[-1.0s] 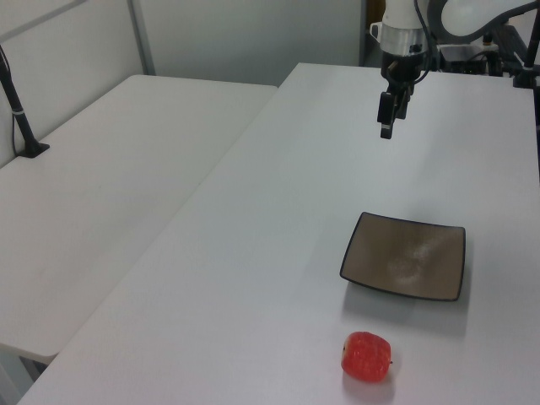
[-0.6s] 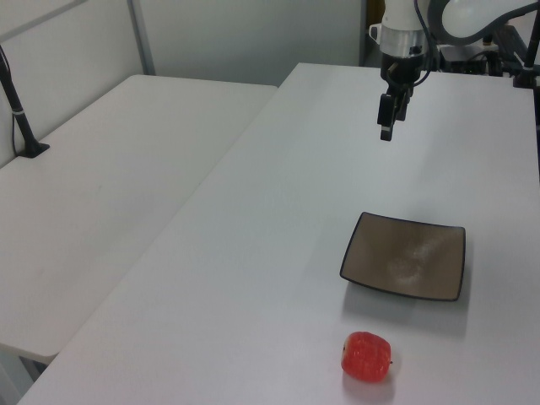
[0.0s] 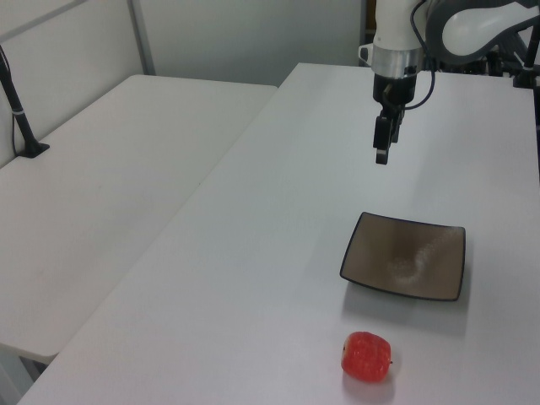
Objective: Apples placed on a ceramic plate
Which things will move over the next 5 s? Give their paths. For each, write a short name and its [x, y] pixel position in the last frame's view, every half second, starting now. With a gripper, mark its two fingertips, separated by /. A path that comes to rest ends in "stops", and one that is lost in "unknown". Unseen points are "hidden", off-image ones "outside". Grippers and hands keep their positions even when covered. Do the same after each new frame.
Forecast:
red apple: [366, 357] [366, 357] [366, 357] [366, 357] [366, 357] [366, 357] [364, 355] [352, 325] [349, 274] [362, 257] [416, 234]
gripper: [393, 141]/[383, 162] [382, 182]/[373, 206] [380, 248]/[376, 280] [375, 286]/[371, 324] [372, 310]/[372, 351] [363, 322]/[362, 363] [360, 337]/[360, 369] [347, 309]/[343, 338] [347, 246]/[340, 269] [360, 241]/[352, 265] [363, 232]/[353, 264]

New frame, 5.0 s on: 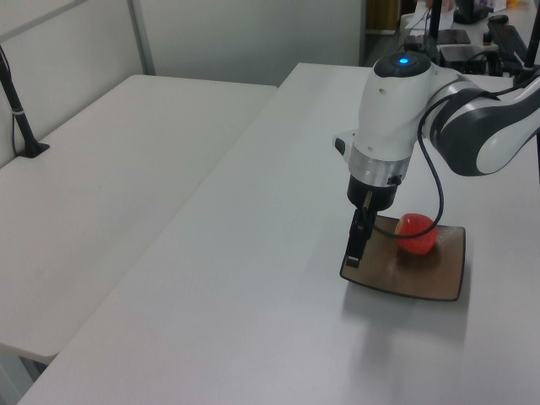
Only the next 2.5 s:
red apple: [416, 234] [404, 249] stops
gripper: [363, 232]/[353, 264] [378, 188]/[368, 218] [398, 114]/[387, 134] [402, 102]/[388, 120] stops

